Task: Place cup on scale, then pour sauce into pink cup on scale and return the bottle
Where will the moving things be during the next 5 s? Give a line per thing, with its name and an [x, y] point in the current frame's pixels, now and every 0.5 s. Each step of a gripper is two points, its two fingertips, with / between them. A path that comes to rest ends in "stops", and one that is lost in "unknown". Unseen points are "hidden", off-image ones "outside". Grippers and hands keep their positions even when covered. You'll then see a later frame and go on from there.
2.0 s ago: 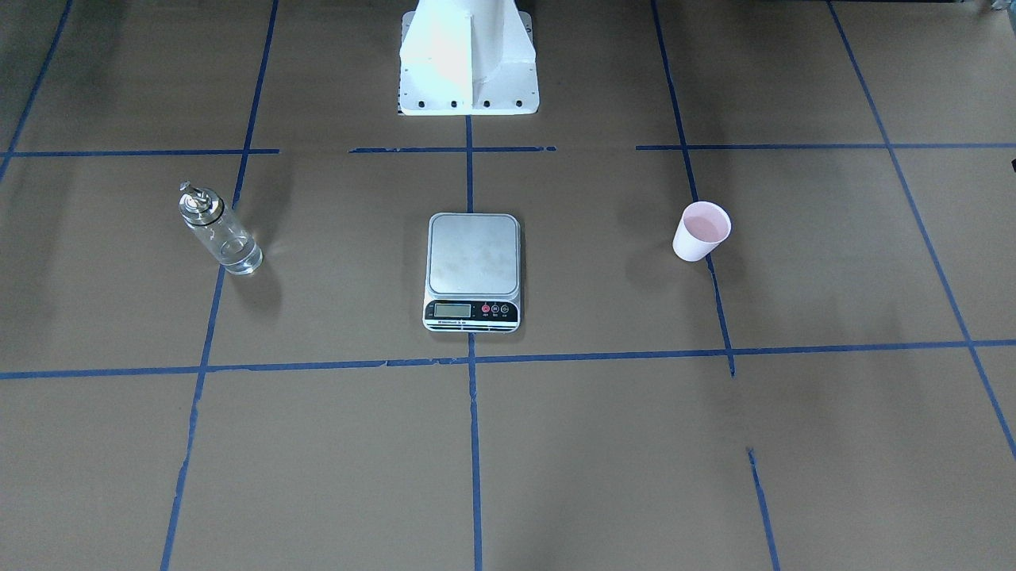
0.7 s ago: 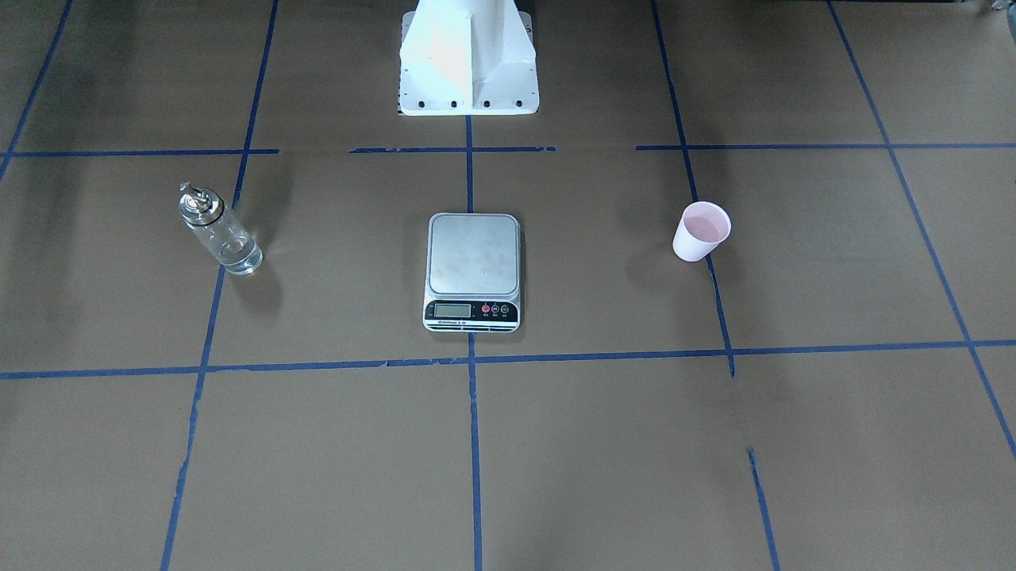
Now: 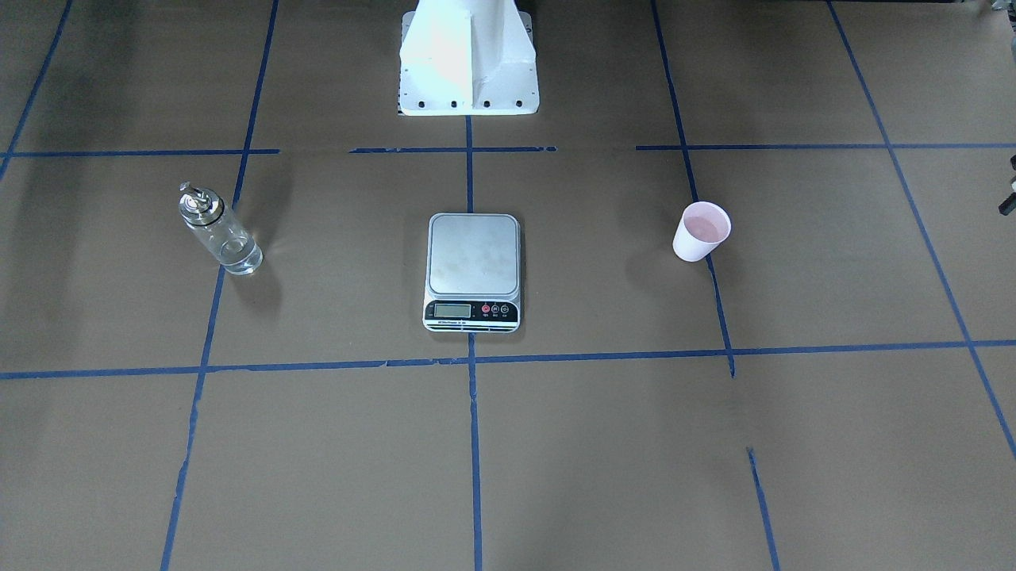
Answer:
pink cup: [700, 232] [700, 232] [700, 232] [700, 232] [682, 230] [643, 228] [604, 225] [531, 233] [465, 239] stops
robot's left gripper: outside/[1010, 220] [946, 256]/[881, 226] [805, 229]/[752, 217] [748, 223]/[715, 220] [734, 224]/[718, 223] [715, 223]/[714, 223] [638, 223]/[637, 223] [517, 236]/[516, 236] [492, 235]/[490, 235] [494, 232]/[487, 233] [531, 212]/[493, 210]

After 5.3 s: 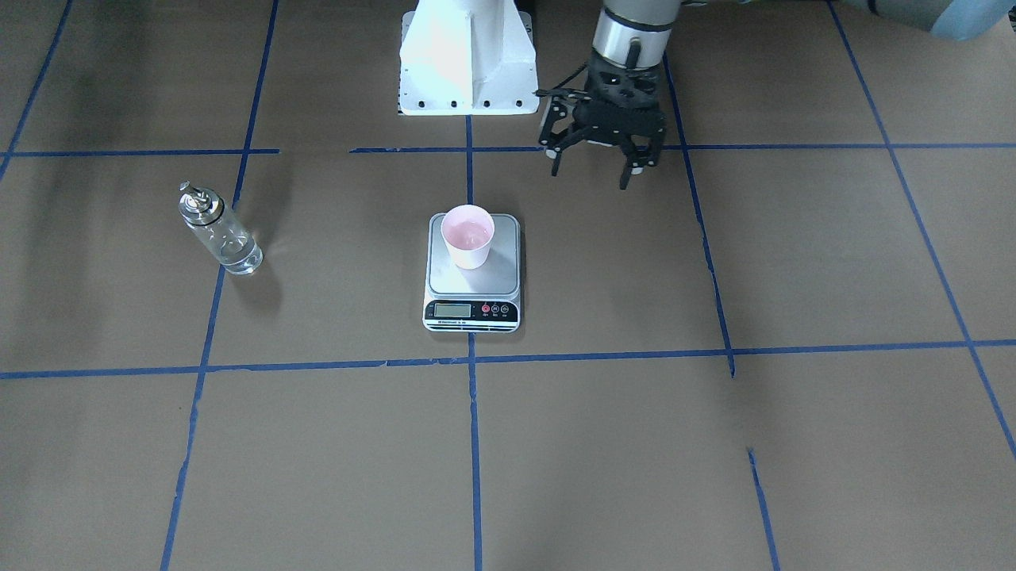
robot's left gripper: [618, 191]/[556, 178] [881, 231]/[802, 212] outside outside outside outside stops
robot's right gripper: outside [5, 192]/outside [124, 141]/[61, 160] [196, 124]/[130, 136] [243, 150]/[182, 158] [263, 186]/[206, 195] [262, 198]/[203, 209] [251, 224]/[188, 234] [260, 245]/[198, 254] [251, 248]/[195, 258] [226, 247]/[182, 255]

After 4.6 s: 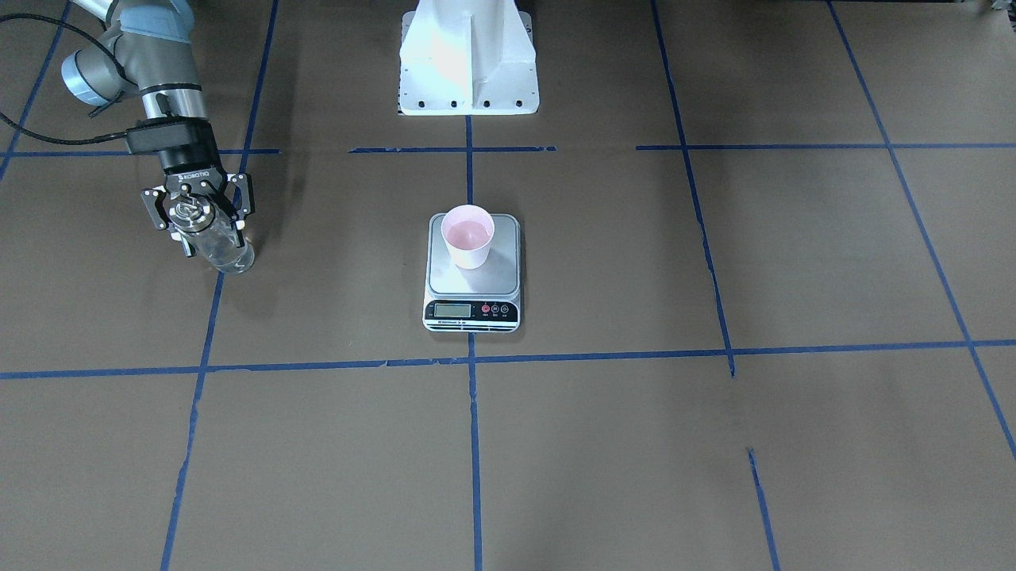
clear bottle with metal spout: [213, 233] [205, 239] [197, 245] [229, 262] [281, 270] [319, 257] [346, 245] [345, 235] [345, 227] stops
robot's right gripper: [239, 250]/[194, 258] [224, 246]/[180, 254] [222, 256]/[173, 265] [234, 281]/[182, 287] [334, 292]/[292, 292] [365, 268]/[343, 256] [356, 271]/[348, 256] [347, 266]/[351, 249] [347, 254]/[359, 234] stops

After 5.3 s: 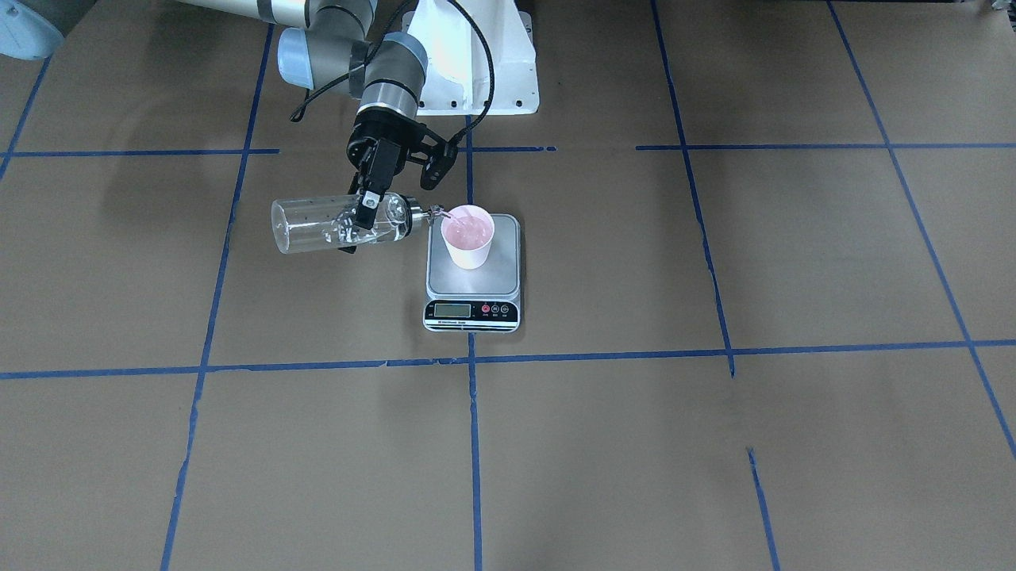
clear bottle with metal spout: [346, 222] [347, 221] [348, 220] [347, 220] [346, 221] [349, 222] [361, 226] [364, 231] [324, 247] [283, 262] [244, 268]
robot's right gripper: [346, 252]/[361, 230] [347, 251]/[362, 229] [347, 250]/[363, 228] [346, 251]/[362, 229] [347, 250]/[362, 228] [354, 251]/[361, 229] [374, 253]/[363, 235] [397, 248]/[354, 242] [395, 240]/[345, 247] [325, 274]/[277, 282] [239, 293]/[191, 299]

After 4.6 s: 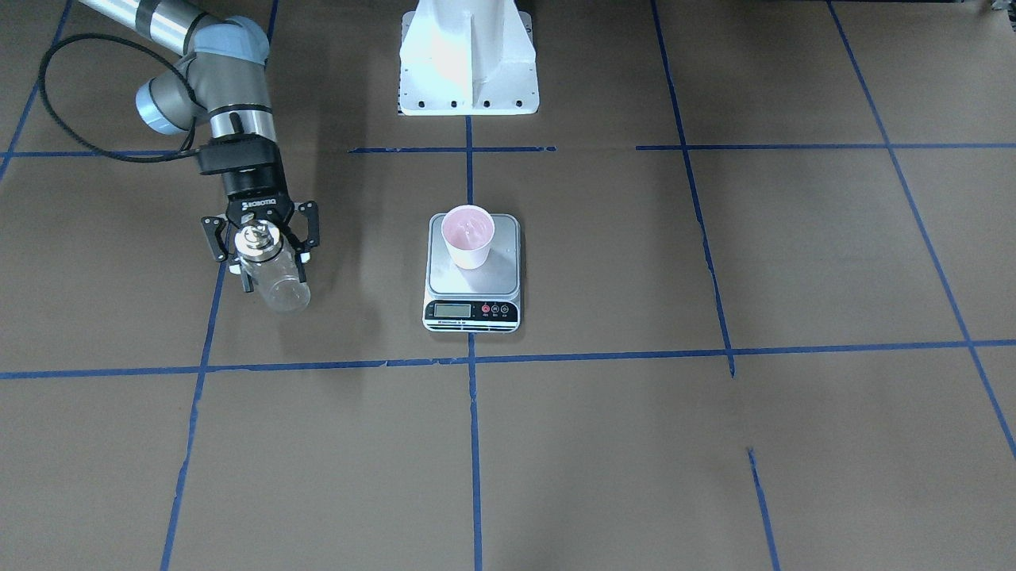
clear bottle with metal spout: [273, 266] [234, 269] [199, 271] [205, 268] [211, 265] [216, 263] stops
robot's right gripper: [302, 284]/[255, 292] [228, 291]/[181, 296] [223, 290]/[176, 294] [237, 284]/[192, 288] [239, 282]/[195, 286] [238, 281]/[193, 285] [246, 274]/[188, 278] [256, 265]/[193, 270] [256, 247]/[195, 253] [189, 219]/[123, 226] [66, 240]/outside

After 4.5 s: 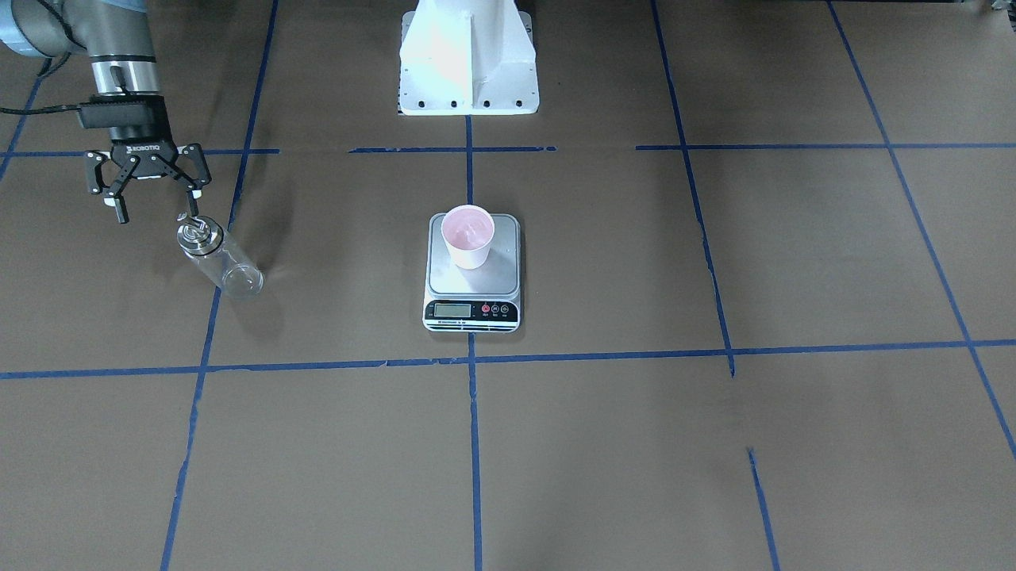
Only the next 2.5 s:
robot's right gripper: [190, 219]/[124, 225] [68, 240]/outside outside outside outside outside

